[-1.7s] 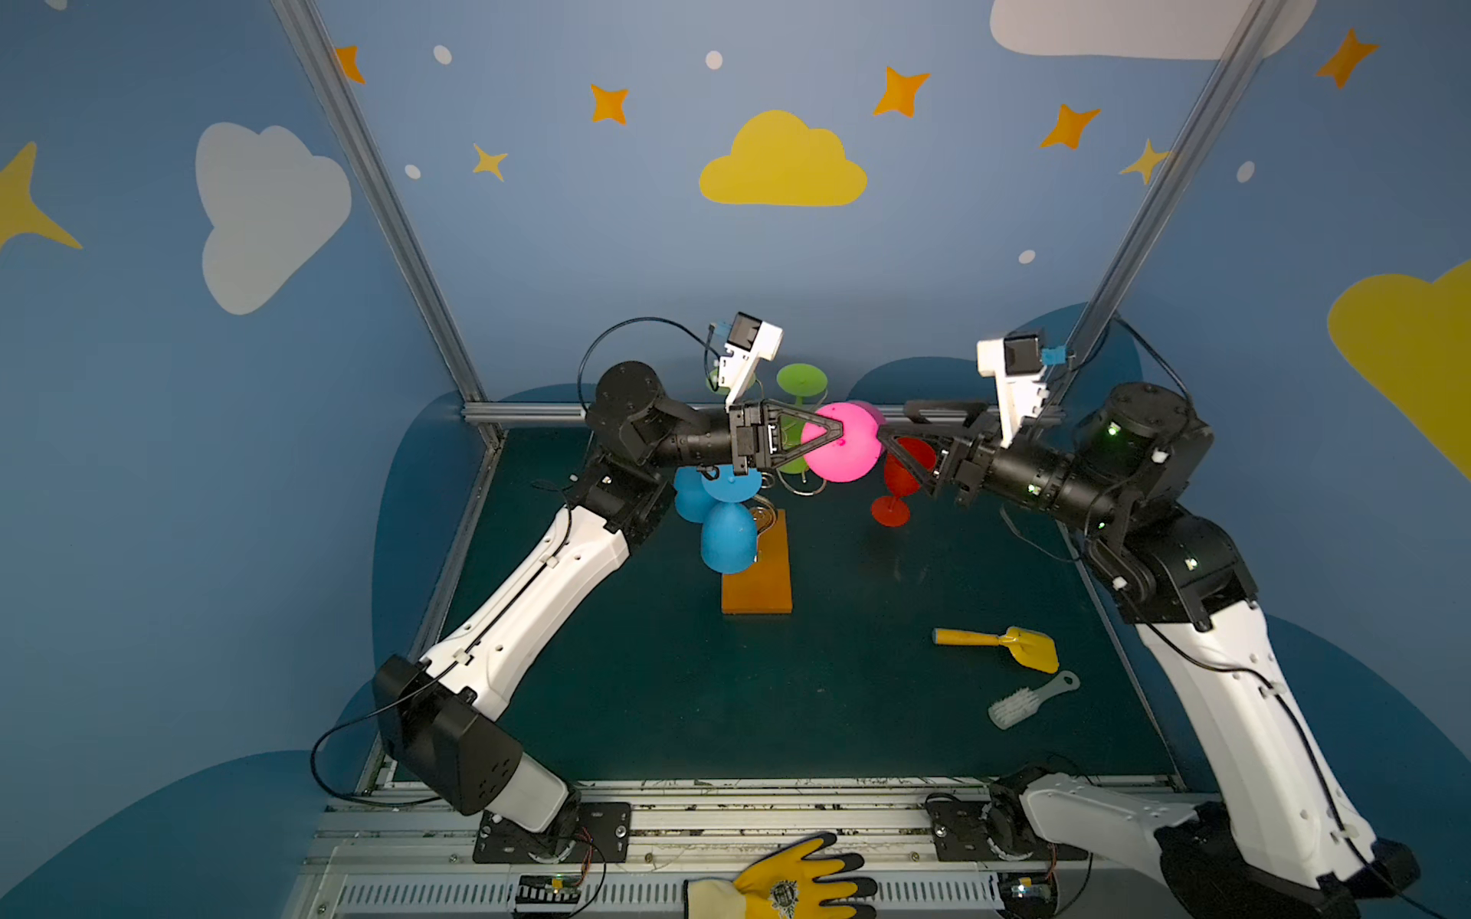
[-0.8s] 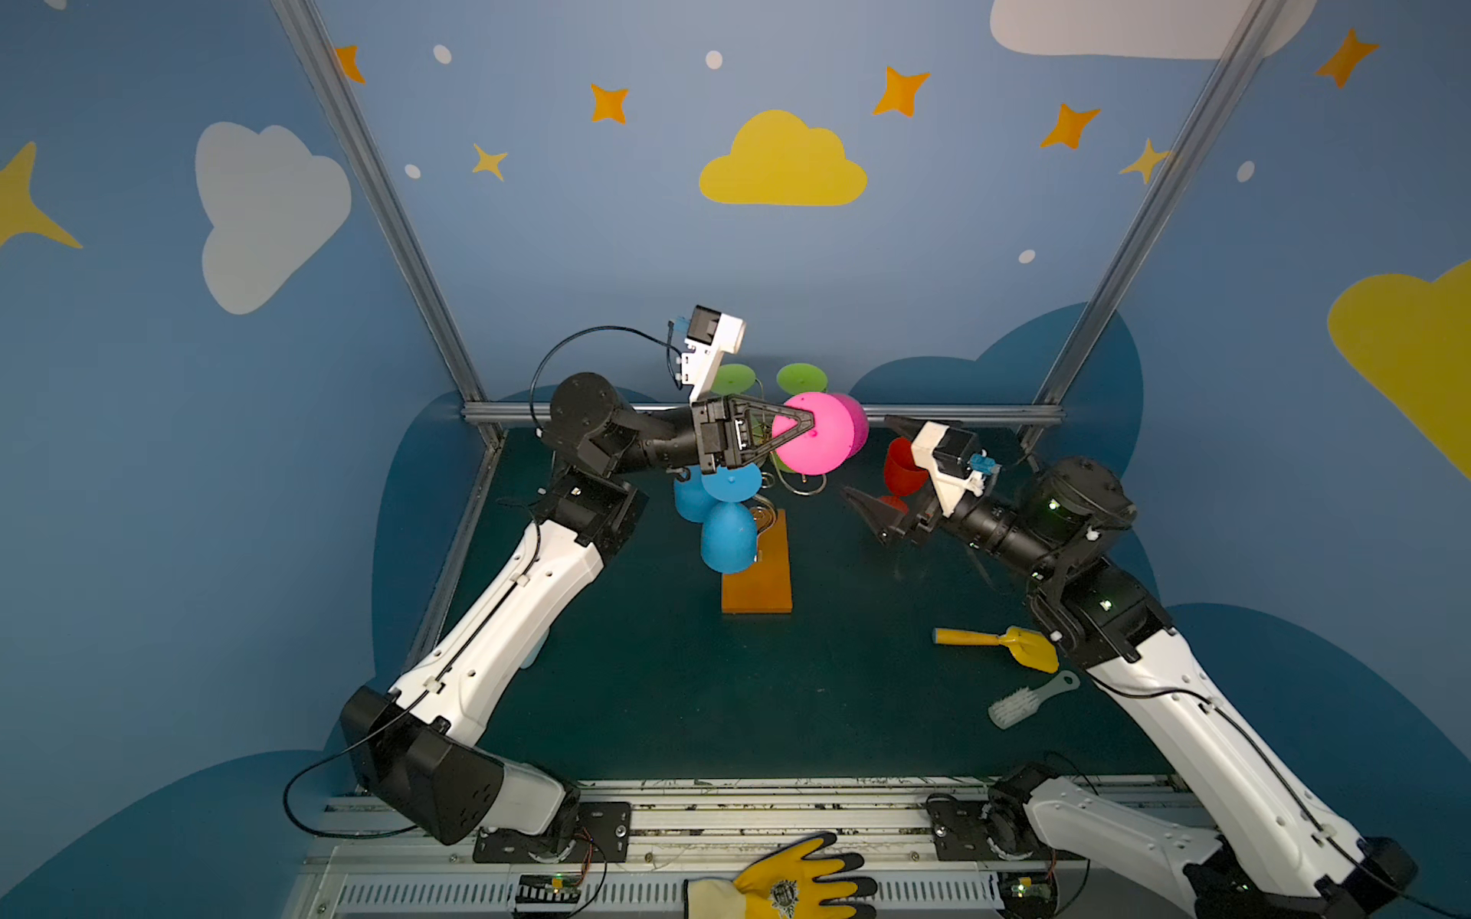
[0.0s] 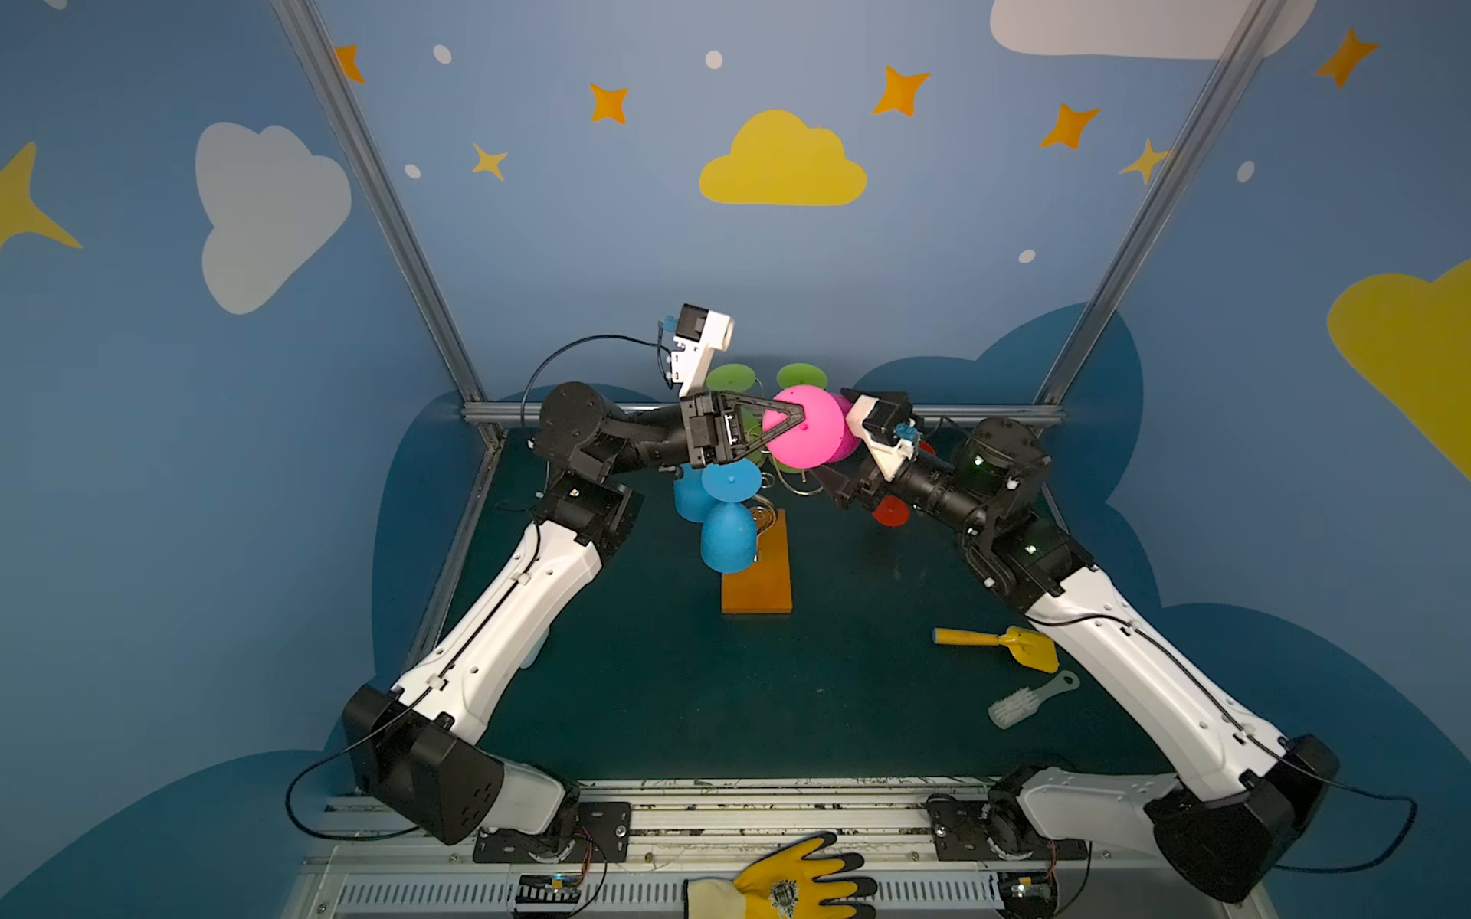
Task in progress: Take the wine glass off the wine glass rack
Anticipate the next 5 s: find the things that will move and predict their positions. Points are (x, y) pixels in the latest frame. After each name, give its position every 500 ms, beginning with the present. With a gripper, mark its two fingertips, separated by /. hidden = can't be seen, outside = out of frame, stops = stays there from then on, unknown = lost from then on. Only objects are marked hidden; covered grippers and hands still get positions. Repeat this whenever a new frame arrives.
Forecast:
pink wine glass: (814, 430) (807, 421) (803, 414) (844, 406) (859, 416) (843, 440) (827, 464) (825, 468) (828, 469) (825, 460) (809, 446)
left gripper: (804, 409)/(804, 416) (798, 400)/(798, 407) (791, 393)/(791, 401) (780, 398)/(783, 408) (775, 404)/(784, 420) (776, 406)/(792, 432) (777, 409)/(800, 443) (774, 412)/(798, 439) (765, 414)/(784, 431) (744, 414)/(753, 421) (722, 416)/(731, 423)
right gripper: (811, 469)/(841, 393) (803, 460)/(834, 384) (792, 453)/(832, 388) (823, 456)/(878, 398) (839, 473)/(897, 416) (831, 495)/(882, 440) (823, 517)/(867, 464) (822, 519)/(866, 468) (828, 514)/(874, 467) (853, 493)/(897, 455) (887, 474)/(919, 447)

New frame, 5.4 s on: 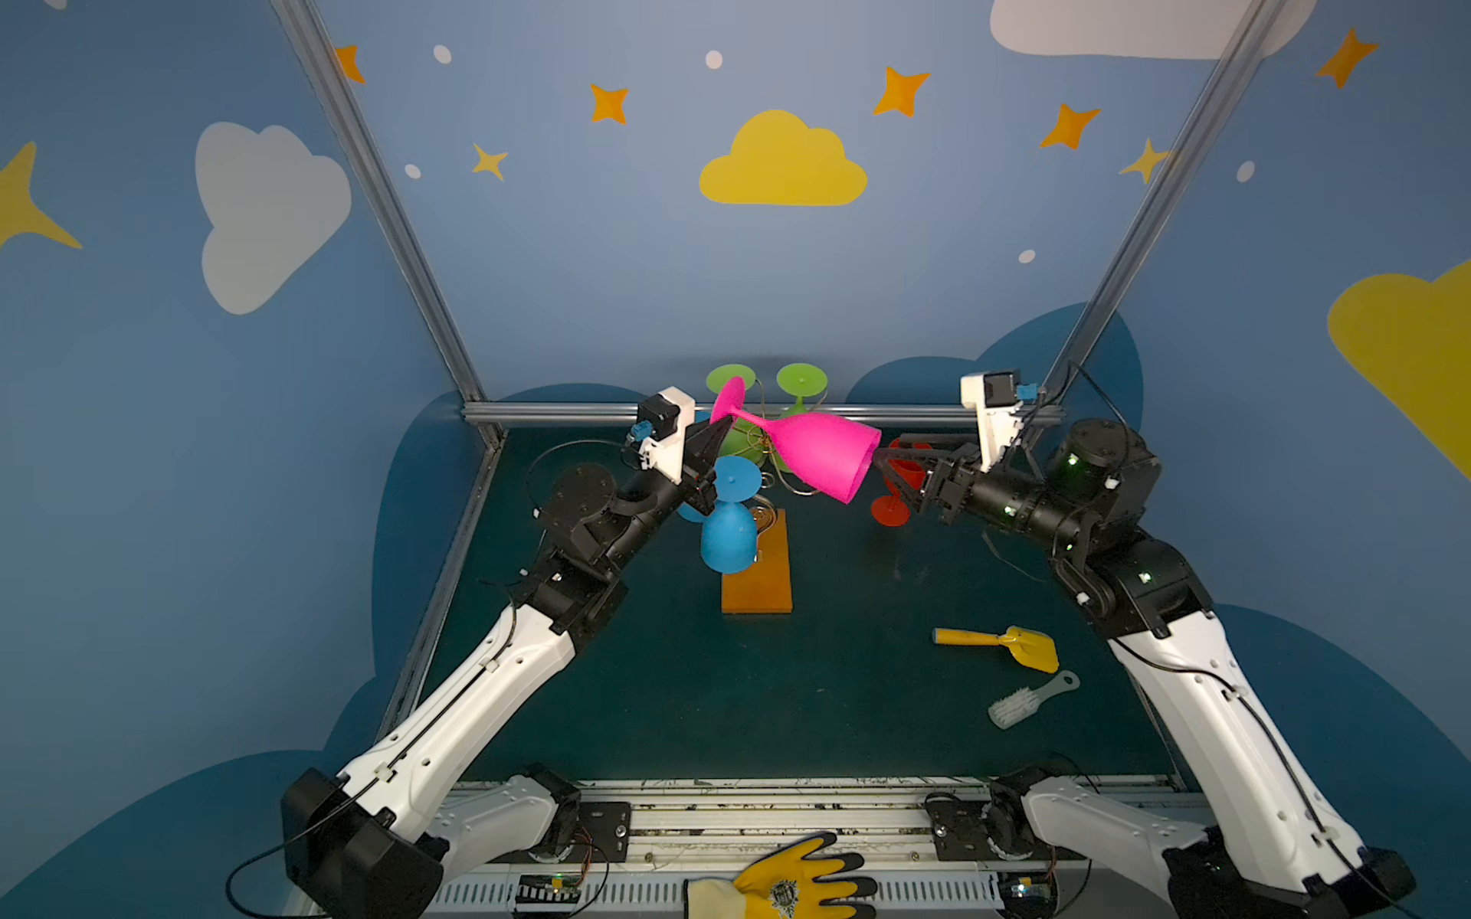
pink wine glass: (809, 446) (810, 444) (838, 433) (937, 433) (957, 504) (964, 518) (964, 494) stops
left gripper: (722, 416)/(731, 423) (719, 414)/(736, 424) (700, 411)/(732, 426) (646, 435)/(659, 428) (587, 462)/(597, 457) (560, 473)/(570, 469) stops
right gripper: (876, 459)/(892, 443) (866, 458)/(873, 445) (887, 448)/(895, 439) (979, 449)/(987, 442) (979, 514)/(983, 504) (974, 521)/(977, 509) (973, 490)/(977, 480) (968, 474)/(975, 465) (985, 456)/(993, 438) (974, 461)/(985, 442) (894, 499)/(906, 494)

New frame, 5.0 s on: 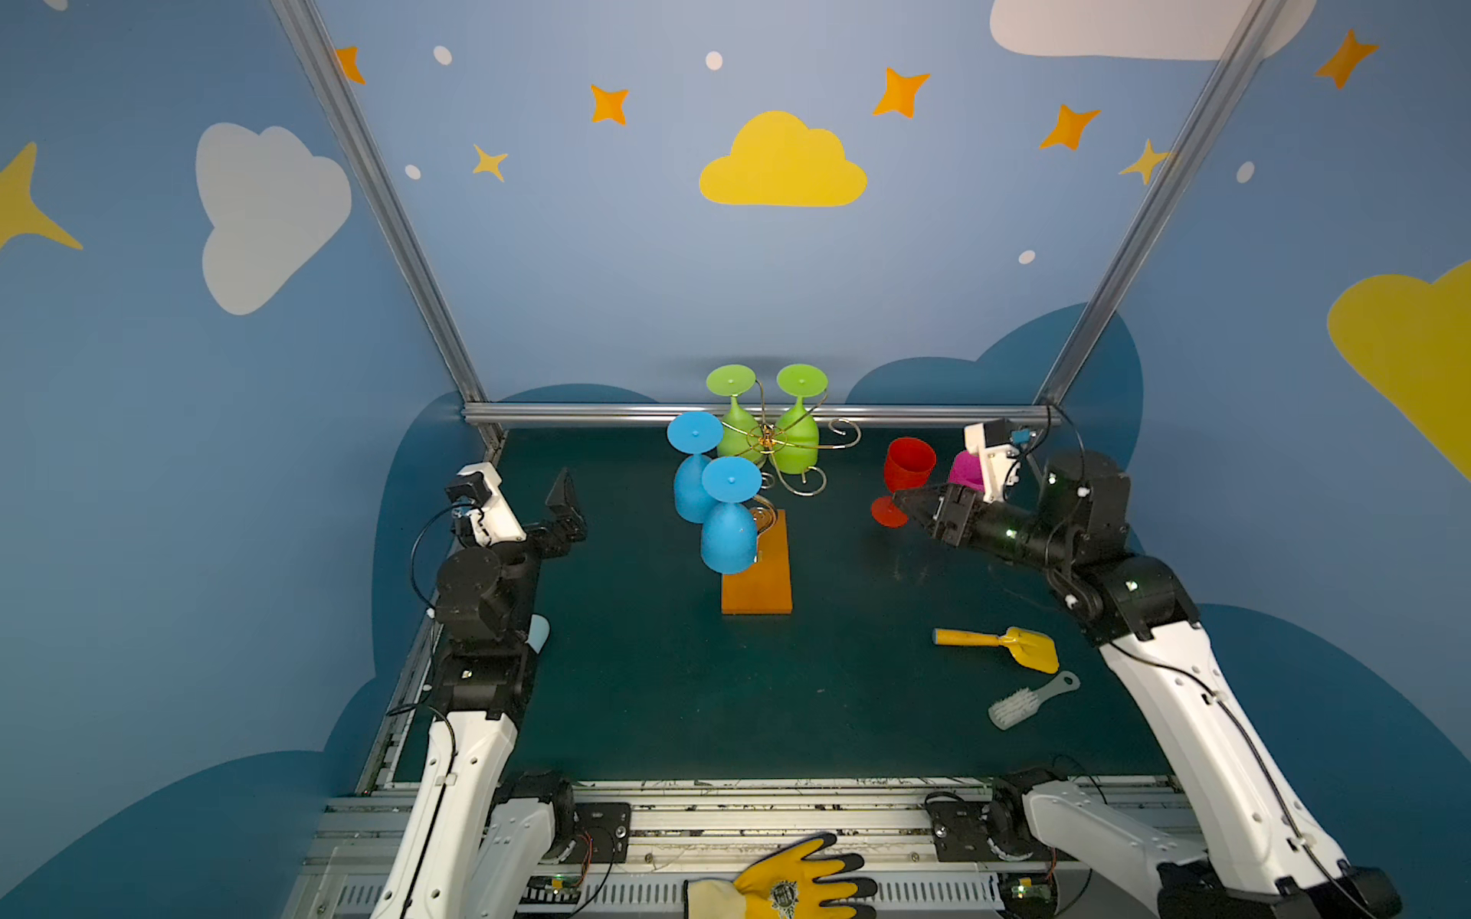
blue wine glass: (731, 517) (731, 517) (731, 517) (731, 517) (731, 517) (730, 512) (729, 499) (734, 493) stops
right gripper: (894, 499)/(906, 494) (810, 531)/(820, 525) (767, 534)/(779, 526) (751, 516)/(766, 508) (735, 499)/(754, 489) (738, 491)/(748, 483) (738, 484)/(745, 477) (741, 479)/(748, 473) stops

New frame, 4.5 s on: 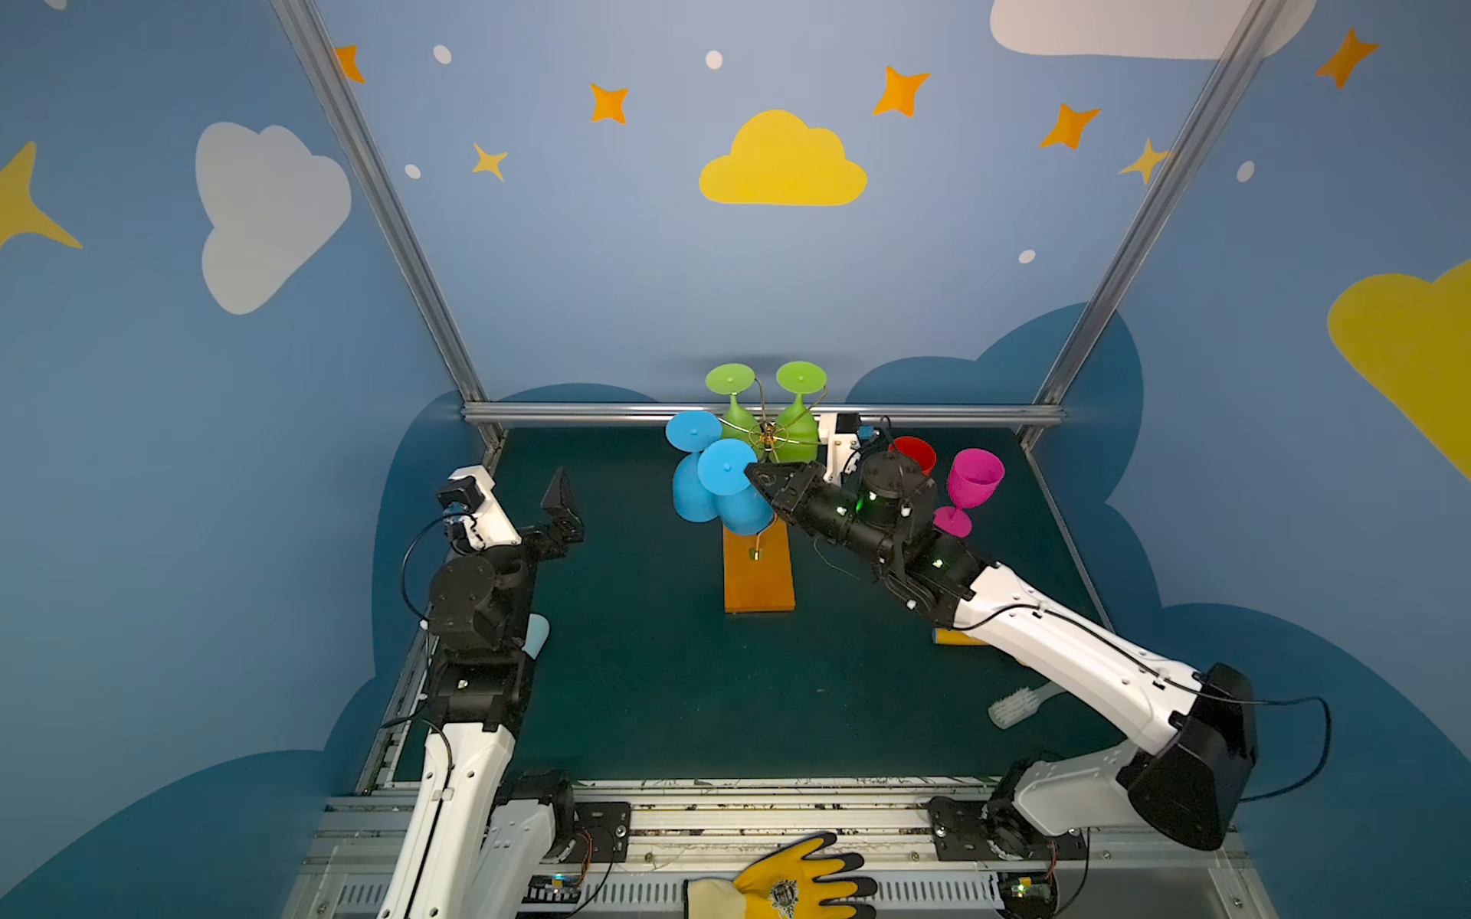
blue wine glass: (735, 487) (733, 486) (728, 484) (720, 483) (713, 481) (710, 477) (710, 472) (711, 466) (716, 466) (720, 468) (729, 469)

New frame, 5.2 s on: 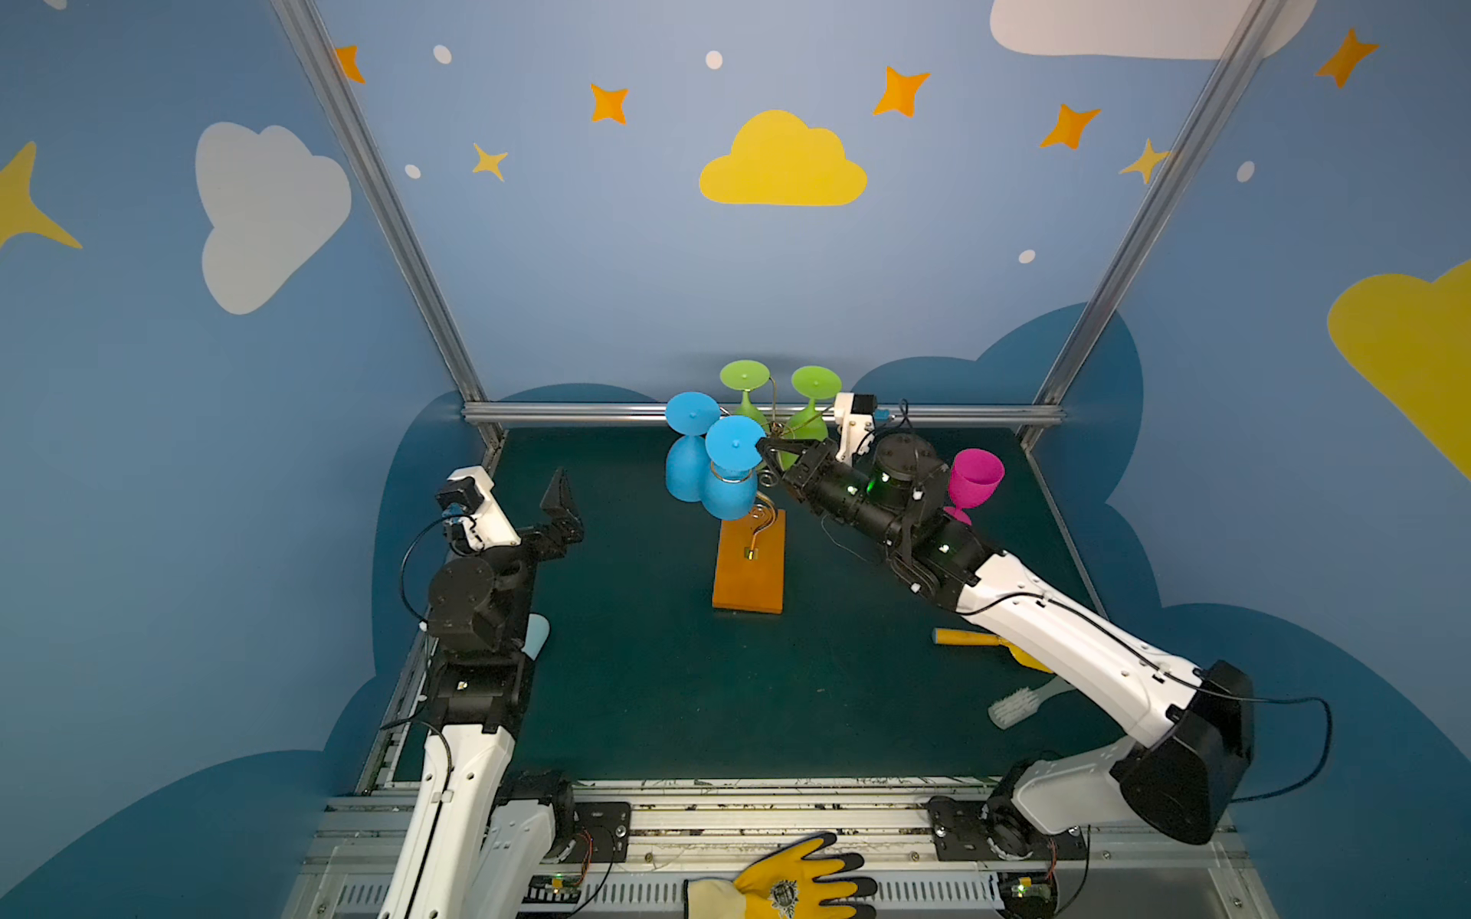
blue wine glass: (733, 469) (725, 470) (721, 472) (724, 475) (730, 479) (745, 483) (757, 496) (765, 515) (815, 484) (864, 454) (893, 427)
left gripper: (556, 473)/(563, 469) (556, 473)/(563, 469) (556, 473)/(563, 469) (556, 473)/(563, 469) (556, 473)/(563, 469) (556, 473)/(563, 469) (556, 473)/(563, 469) (556, 473)/(563, 469) (599, 449)/(605, 448) (642, 424)/(647, 428) (700, 405)/(703, 413)
right gripper: (756, 446)/(763, 439) (746, 446)/(753, 439) (741, 445)/(748, 438) (743, 443)/(750, 436) (746, 442)/(753, 435) (755, 445)/(762, 438) (765, 459)/(771, 453) (775, 482)/(781, 476) (826, 460)/(833, 453) (878, 438)/(885, 430) (908, 419)/(915, 410)

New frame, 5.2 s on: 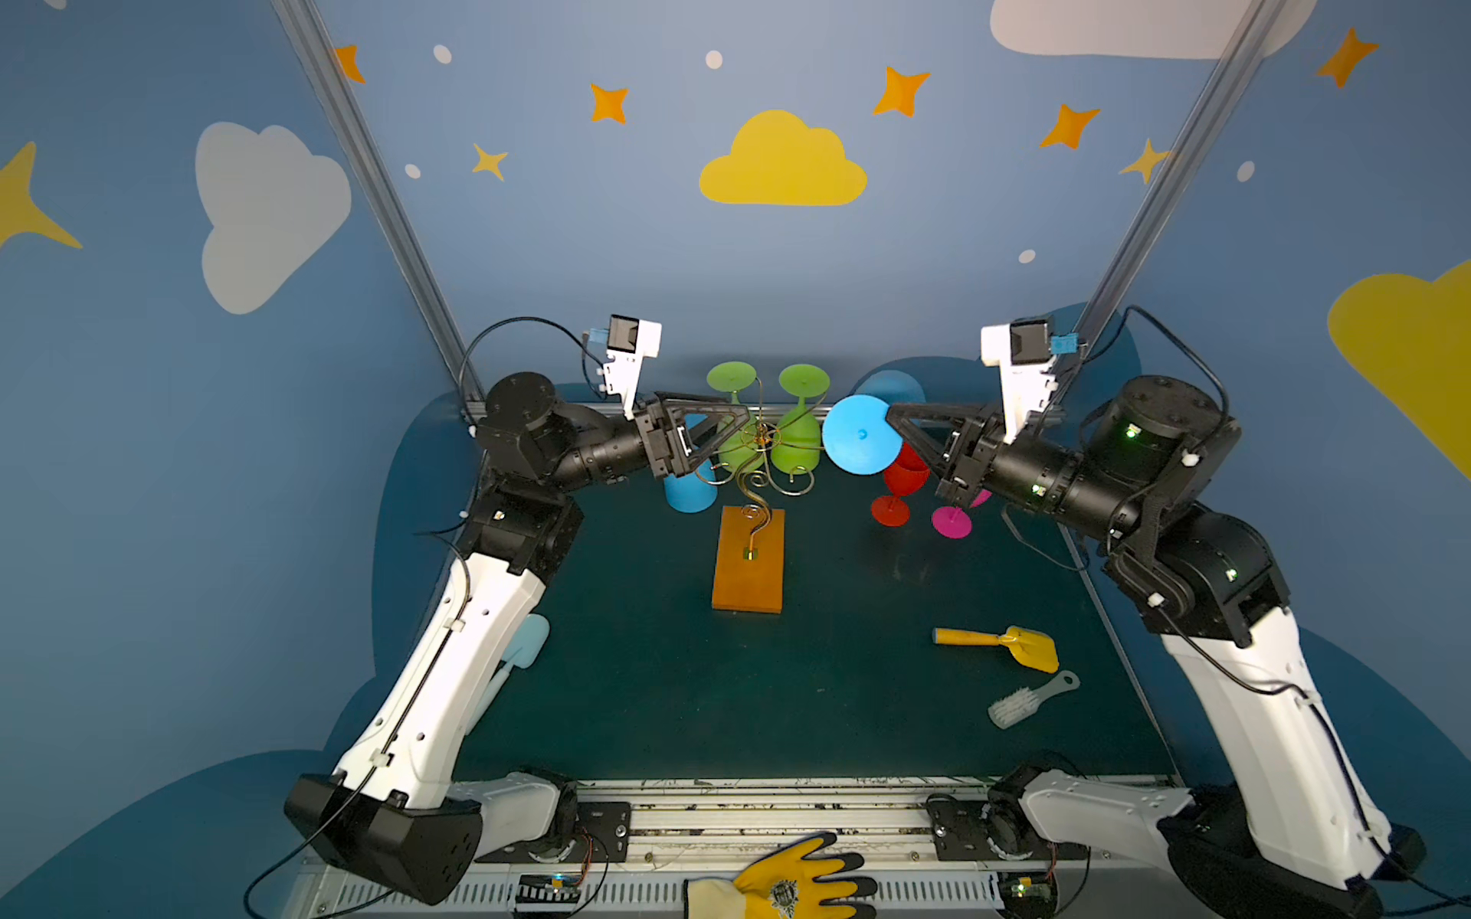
blue wine glass: (873, 423) (827, 441) (832, 427) (834, 416) (806, 424) (809, 421) (807, 415) (803, 414) (816, 410) (855, 402) (839, 439)
left gripper: (747, 407)/(749, 416) (795, 423)/(795, 434) (781, 411)/(784, 420) (779, 414)/(781, 437) (797, 428)/(797, 437) (798, 419)/(798, 426) (794, 412)/(794, 419) (790, 407)/(790, 416) (776, 404)/(784, 418) (747, 404)/(775, 430) (754, 409)/(788, 437)
right gripper: (885, 416)/(892, 409) (841, 432)/(846, 425) (846, 423)/(850, 414) (846, 411)/(850, 402) (826, 417)/(840, 404) (840, 439)/(876, 403) (827, 462)/(874, 401) (809, 456)/(842, 386) (809, 454)/(843, 383) (837, 457)/(894, 397) (834, 492)/(876, 439)

